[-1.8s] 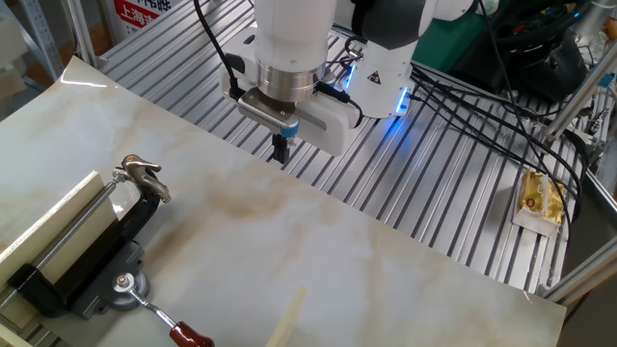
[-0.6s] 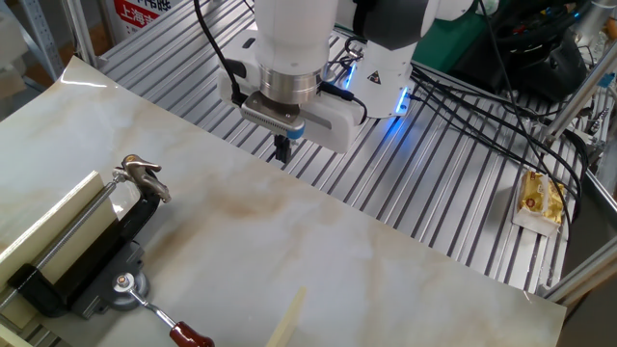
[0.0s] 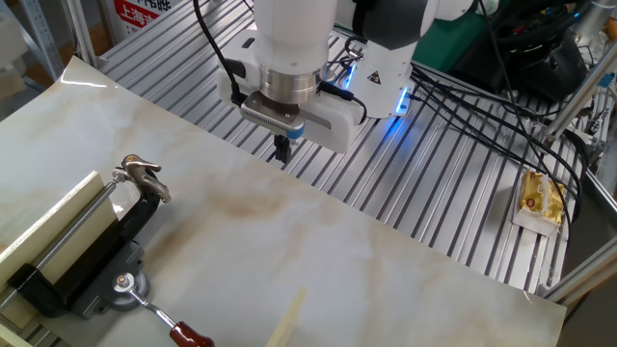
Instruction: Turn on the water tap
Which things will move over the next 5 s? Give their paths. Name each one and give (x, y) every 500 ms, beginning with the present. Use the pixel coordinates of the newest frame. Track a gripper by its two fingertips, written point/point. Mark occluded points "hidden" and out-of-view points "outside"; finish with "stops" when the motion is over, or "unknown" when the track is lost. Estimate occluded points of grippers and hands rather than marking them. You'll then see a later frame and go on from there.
gripper: (284, 158)/(284, 158) (284, 159)/(284, 159) (283, 159)/(283, 159) (277, 161)/(277, 161) (266, 172)/(266, 172) (257, 176)/(257, 176) (254, 182)/(254, 182) (241, 187)/(241, 187) (238, 187)/(238, 187) (240, 187)/(240, 187) (224, 182)/(224, 182)

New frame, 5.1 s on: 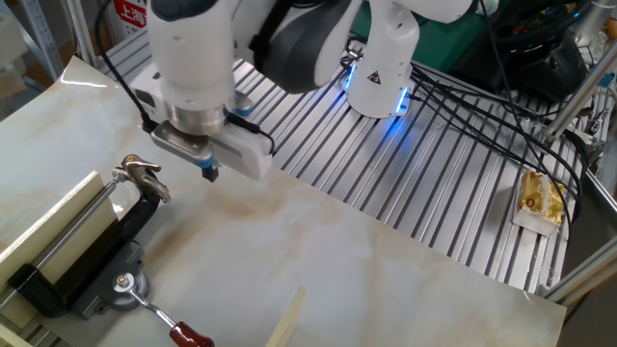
gripper: (216, 179)/(216, 179) (210, 177)/(210, 177) (210, 177)/(210, 177) (209, 180)/(209, 180) (189, 194)/(189, 194) (170, 197)/(170, 197) (164, 190)/(164, 190) (161, 179)/(161, 179) (161, 177)/(161, 177) (161, 176)/(161, 176) (164, 171)/(164, 171)

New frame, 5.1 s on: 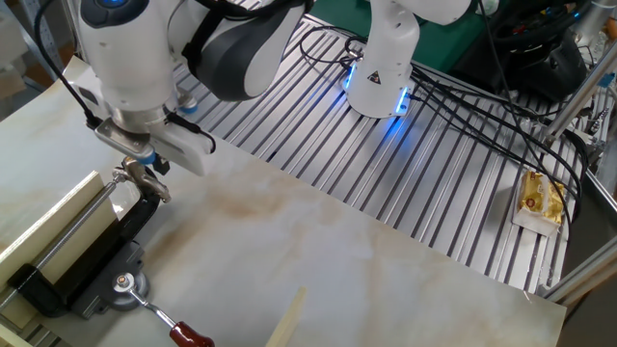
gripper: (164, 171)/(164, 171) (165, 170)/(165, 170) (166, 170)/(166, 170) (166, 172)/(166, 172) (167, 172)/(167, 172) (167, 167)/(167, 167) (171, 159)/(171, 159) stops

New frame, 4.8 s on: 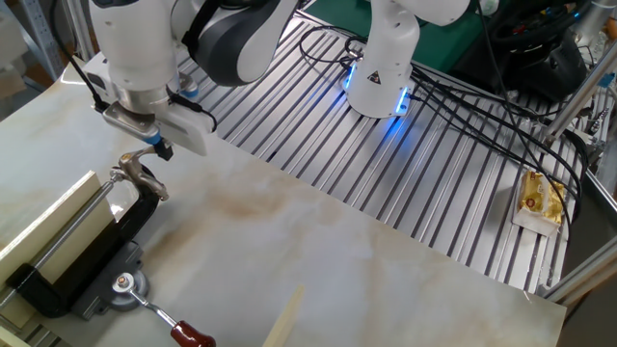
gripper: (168, 157)/(168, 157) (166, 160)/(166, 160) (158, 157)/(158, 157) (155, 153)/(155, 153) (149, 147)/(149, 147) (155, 149)/(155, 149) (171, 158)/(171, 158) (186, 163)/(187, 163) (211, 164)/(211, 164) (218, 161)/(218, 161) (222, 160)/(222, 160)

